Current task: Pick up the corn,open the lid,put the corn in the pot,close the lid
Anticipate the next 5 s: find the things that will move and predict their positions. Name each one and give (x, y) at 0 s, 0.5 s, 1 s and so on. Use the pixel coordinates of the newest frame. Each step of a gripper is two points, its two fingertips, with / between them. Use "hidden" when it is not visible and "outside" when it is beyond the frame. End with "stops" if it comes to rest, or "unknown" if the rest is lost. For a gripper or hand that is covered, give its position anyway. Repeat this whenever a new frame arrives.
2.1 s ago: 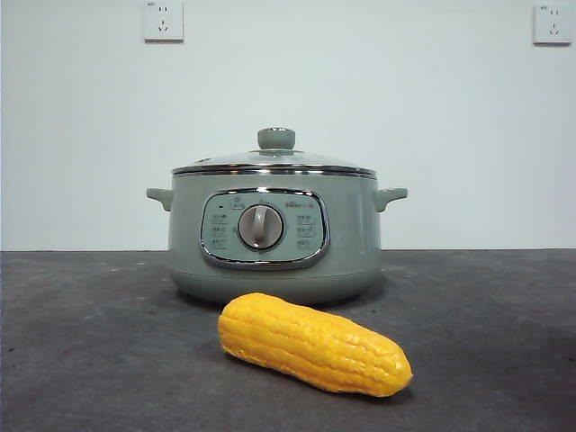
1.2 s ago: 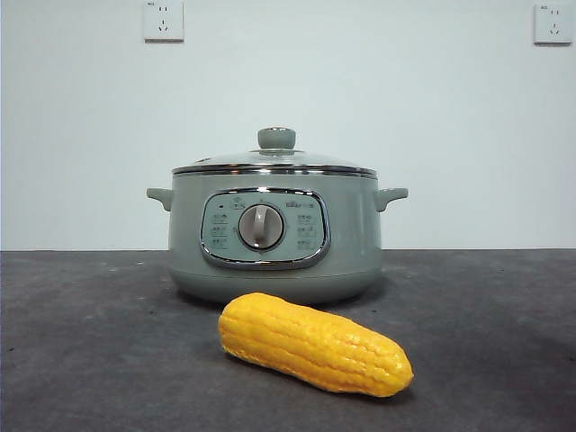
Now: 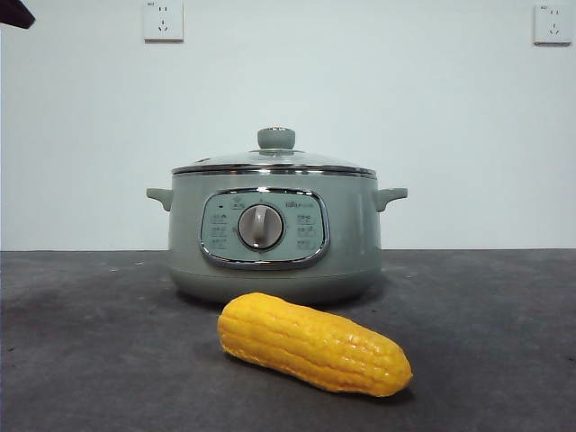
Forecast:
yellow corn cob: (314, 345) (314, 345) (314, 345) (314, 345) (316, 343) (348, 296) (494, 35) (512, 3) stops
left gripper: (32, 24)/(40, 0) (15, 56)/(18, 0) (12, 60)/(15, 0) (26, 54)/(28, 0) (34, 51)/(37, 0) (54, 67)/(60, 0) (182, 75)/(203, 13) (225, 101)/(269, 84) (249, 131)/(306, 116) (254, 148)/(309, 139) (256, 149)/(300, 145)
right gripper: outside outside (347, 117)/(422, 169) (255, 275)/(349, 276) (265, 355)/(345, 334) (326, 315)/(369, 293) (486, 50)/(508, 45) outside outside outside outside

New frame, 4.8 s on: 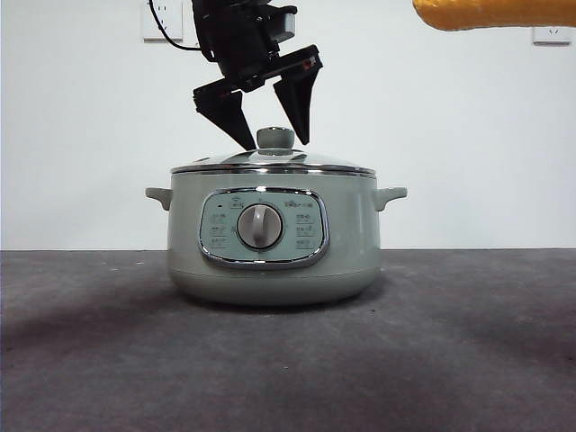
yellow corn cob: (513, 3) (513, 3) (509, 3) (475, 5) (364, 18) (292, 155) hidden hidden hidden hidden hidden
glass pot lid with green knob: (275, 159) (275, 159) (275, 157) (274, 111) (200, 68) (91, 58) (76, 61) (78, 62) (119, 59) (210, 107) (261, 147)
left gripper: (253, 150)/(306, 144) (260, 149)/(293, 146) (262, 147)/(295, 145) (259, 96)/(291, 92) (190, 49)/(220, 49) (78, 39)/(111, 41) (61, 40)/(97, 43) (62, 42)/(99, 44) (106, 37)/(143, 38) (199, 85)/(233, 86) (249, 131)/(282, 130)
right gripper: outside outside outside outside (339, 16)/(385, 12) (276, 163)/(311, 158) (258, 206)/(304, 211) (249, 168)/(303, 178) outside outside outside

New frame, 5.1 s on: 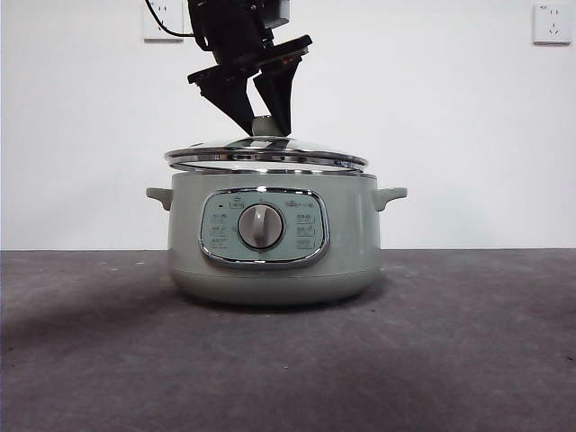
glass pot lid with green knob: (266, 151) (272, 157) stops
left gripper: (254, 136)/(287, 135) (259, 146)/(292, 144) (260, 149)/(297, 146) (257, 150)/(310, 144) outside outside outside outside outside outside outside

